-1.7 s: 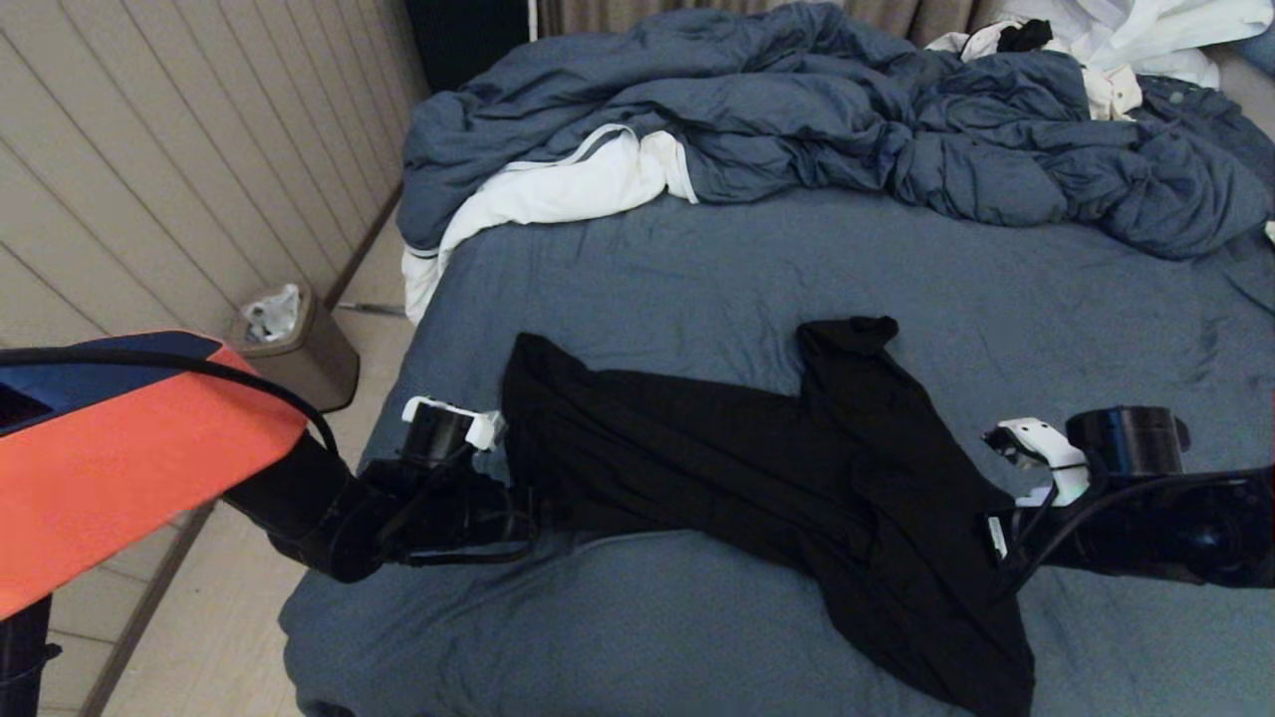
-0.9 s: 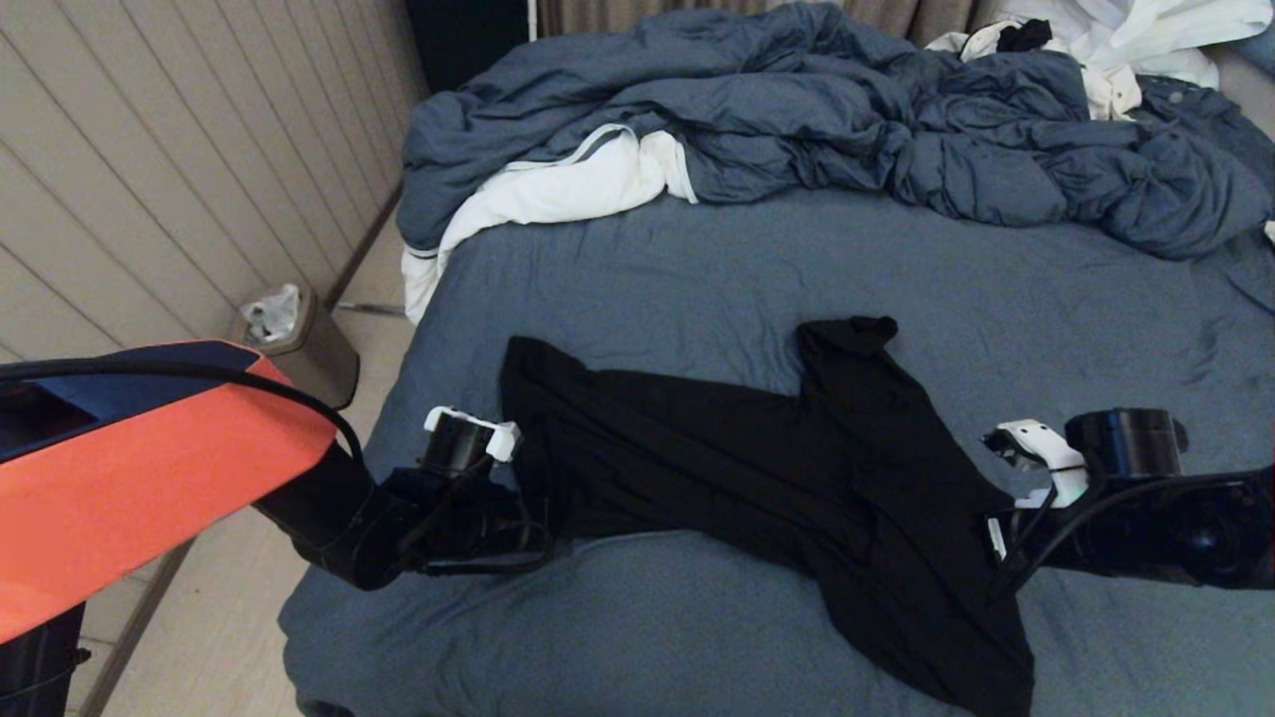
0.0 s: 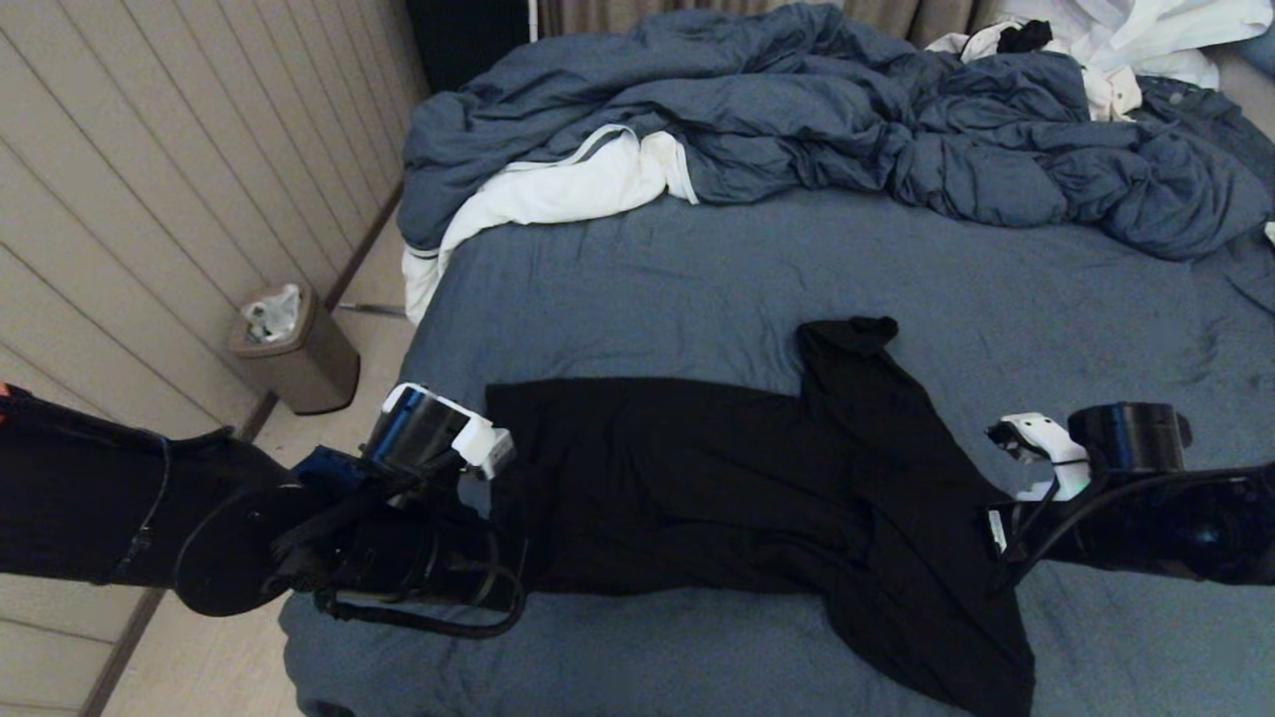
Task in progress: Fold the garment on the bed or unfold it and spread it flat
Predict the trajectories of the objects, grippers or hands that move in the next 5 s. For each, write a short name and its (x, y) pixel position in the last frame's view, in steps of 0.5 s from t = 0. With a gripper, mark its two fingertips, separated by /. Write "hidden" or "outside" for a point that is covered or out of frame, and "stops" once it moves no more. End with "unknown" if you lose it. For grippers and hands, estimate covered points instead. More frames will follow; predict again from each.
robot's left gripper: (528, 577)/(531, 577) (539, 604)/(542, 604) (555, 465)/(557, 465) (544, 439)/(547, 439) (530, 434)/(557, 431) (495, 440)/(553, 433) (514, 477)/(583, 472) (533, 488)/(588, 486) (557, 492)/(559, 492) (549, 485)/(551, 485) (514, 529)/(516, 529)

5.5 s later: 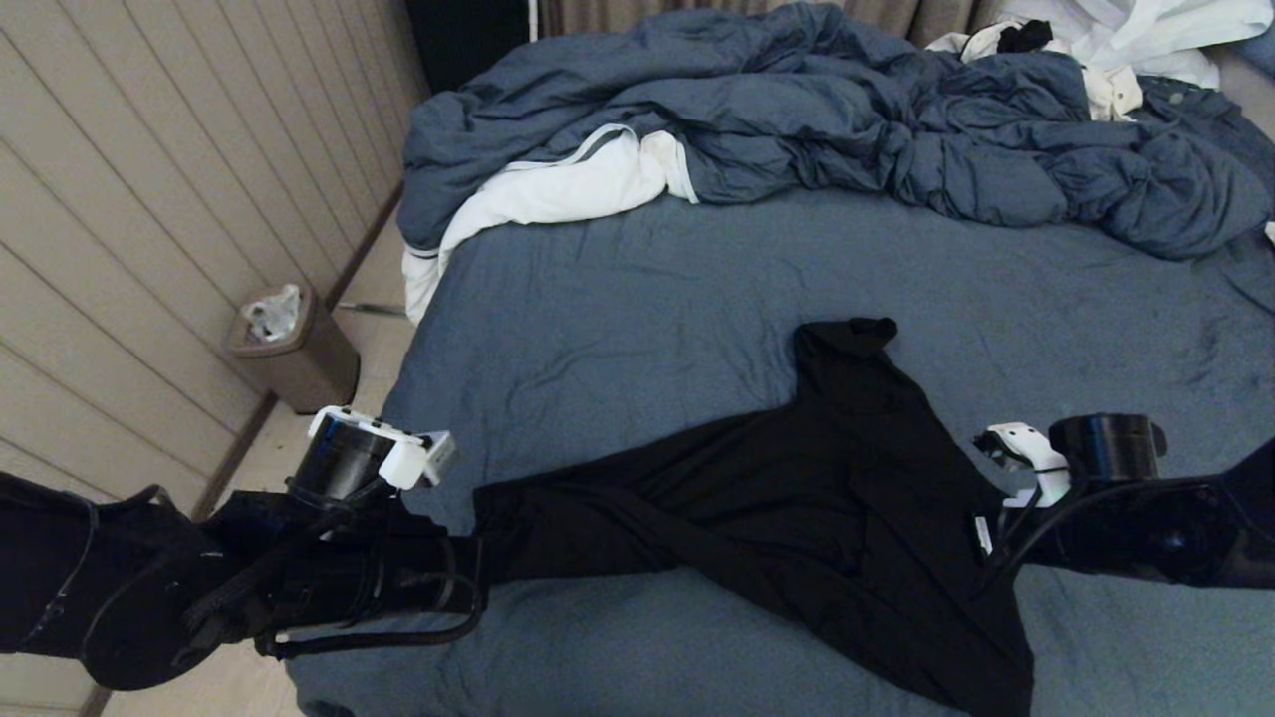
black T-shirt: (819, 518) (819, 520) (819, 522) (819, 522) (819, 522) (819, 522) (819, 522) (804, 528) (782, 538) (772, 545) (769, 549)
robot's left gripper: (498, 569)/(500, 569) (476, 568)/(527, 572) (519, 493)/(596, 496) (574, 515)/(655, 524) (571, 517)/(650, 528) (593, 513)/(630, 517) (607, 522)/(608, 523) (621, 607)/(623, 607) outside outside outside

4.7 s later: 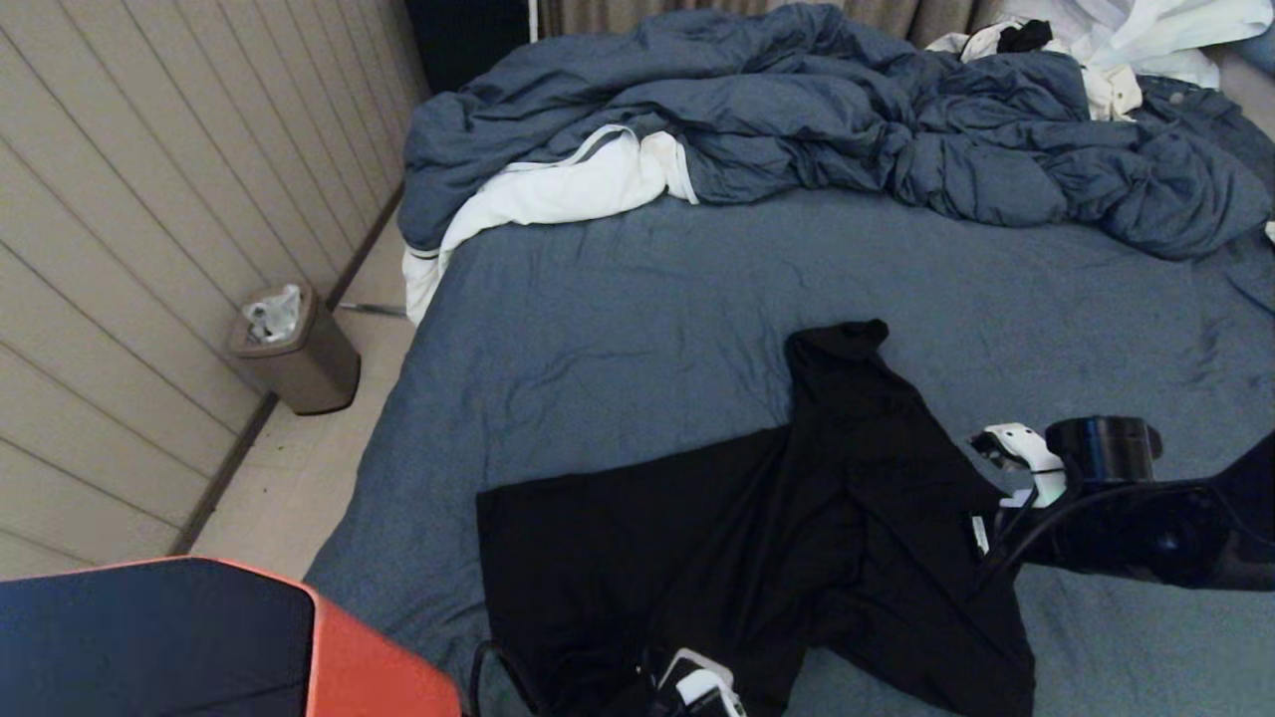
robot's left gripper: outside outside (597, 652)/(682, 685) (466, 520)/(533, 513) (488, 501)/(490, 501) (467, 504)/(502, 499) (459, 512)/(521, 504) (474, 516)/(514, 511) (494, 512)/(496, 512) stops
robot's right gripper: (965, 535)/(967, 535) (965, 535)/(968, 535) (965, 535)/(968, 535) (964, 536)/(967, 535) (964, 538)/(966, 537) (963, 539)/(965, 538) (963, 539)/(965, 539) (963, 537)/(965, 536) (978, 518)/(980, 518) (980, 411)/(982, 411) (926, 400)/(940, 401)

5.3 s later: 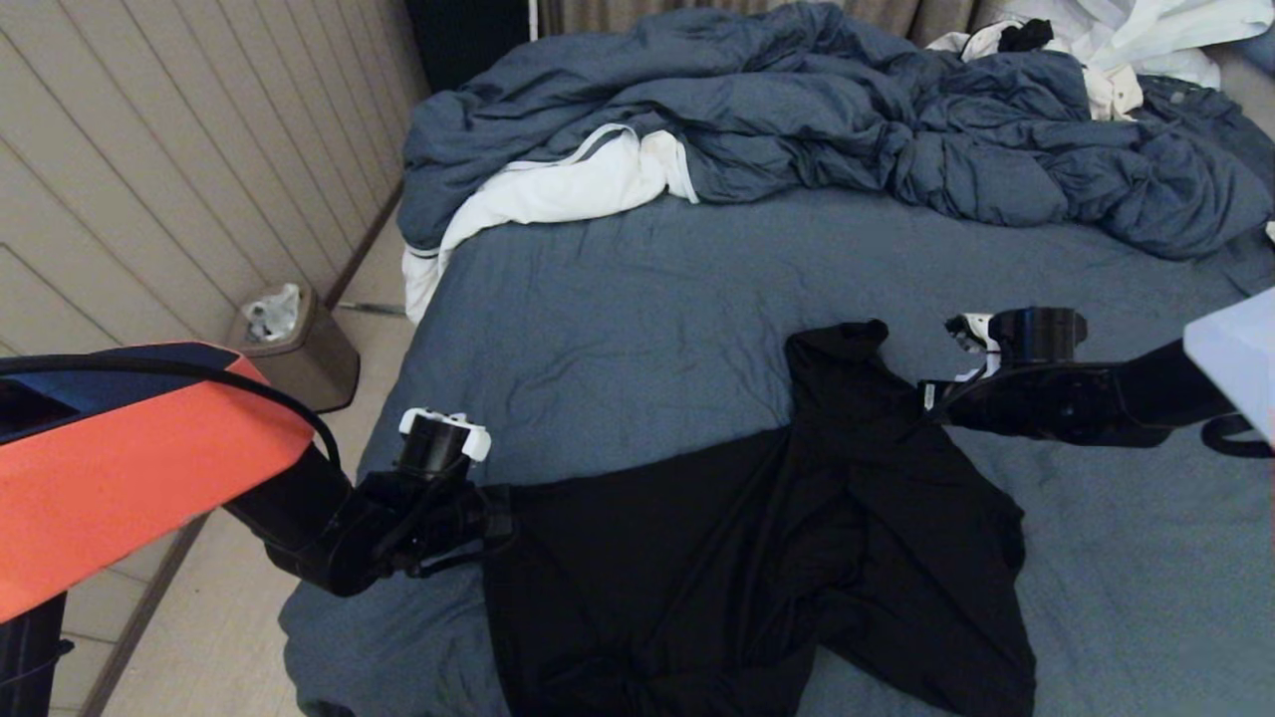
black T-shirt: (769, 550) (769, 550) (769, 550) (766, 543) (749, 514) (736, 483) (729, 459) (728, 453) (729, 457) stops
robot's left gripper: (496, 507)/(498, 507) (497, 508)/(498, 508) (498, 507)/(499, 506) (489, 469)/(490, 469) (464, 399)/(465, 398) (454, 352)/(455, 352) (442, 322)/(443, 321) (436, 325)/(438, 324) (444, 340)/(445, 339) (423, 348)/(464, 337) (391, 334)/(452, 315)
robot's right gripper: (905, 406)/(948, 409) (887, 413)/(942, 416) (903, 409)/(906, 409) (905, 383)/(907, 383) (917, 342)/(919, 342) (934, 309)/(936, 309) (946, 289)/(948, 289) (933, 290)/(935, 290) (920, 308)/(922, 308) (902, 313)/(939, 314) (898, 301)/(959, 304)

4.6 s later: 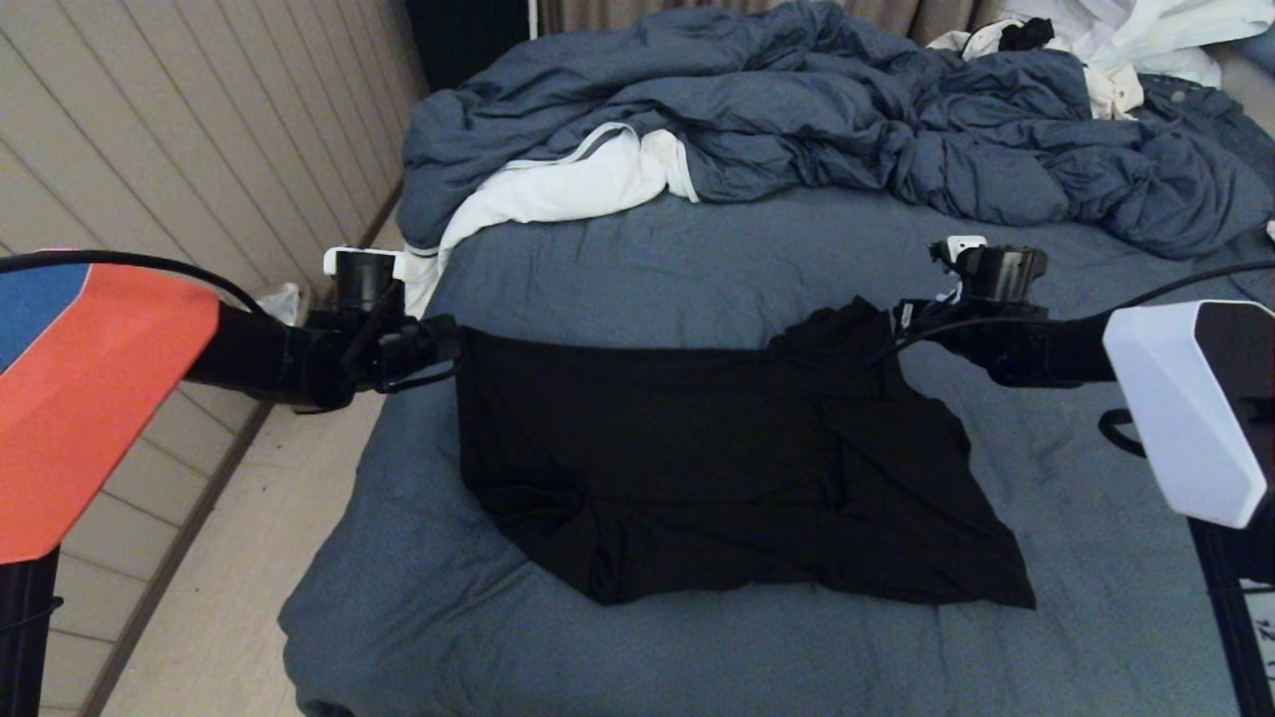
robot's left gripper: (418, 347)/(464, 334) (390, 336)/(453, 318) (388, 343)/(458, 324) (385, 350)/(457, 331) (402, 357)/(473, 334) (427, 369)/(494, 341) (442, 377)/(487, 359) (552, 421)/(554, 421) (570, 461)/(572, 461) (540, 505)/(541, 505) (550, 456)/(551, 455)
robot's right gripper: (900, 311)/(944, 313) (896, 301)/(960, 304) (893, 301)/(965, 304) (892, 301)/(966, 304) (891, 302)/(966, 305) (889, 306)/(965, 309) (887, 309)/(962, 313) (855, 331)/(929, 332) (799, 367)/(871, 362) stops

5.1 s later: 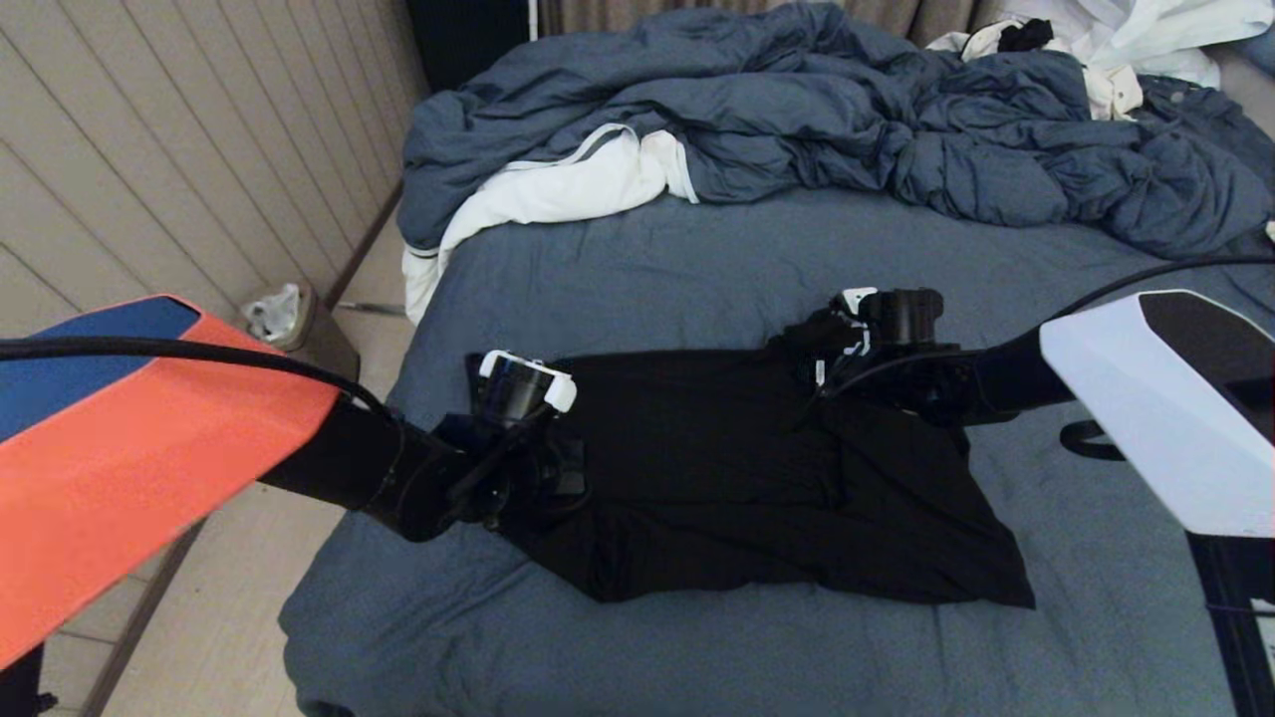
robot's left gripper: (560, 460)/(561, 460) (558, 478)/(600, 479) (558, 500)/(627, 505) (572, 508)/(608, 511) (578, 513)/(580, 513) (518, 499)/(520, 499) (467, 585)/(469, 585) (467, 601)/(494, 601) (420, 603)/(497, 608) (511, 491)/(598, 489) (572, 465)/(656, 466)
robot's right gripper: (796, 373)/(867, 368) (797, 371)/(868, 366) (798, 371)/(869, 366) (797, 375)/(868, 370) (797, 375)/(868, 371) (798, 372)/(869, 367) (799, 371)/(870, 366) (798, 373)/(869, 368) (798, 375)/(868, 370) (827, 372)/(900, 369) (946, 432)/(1030, 442)

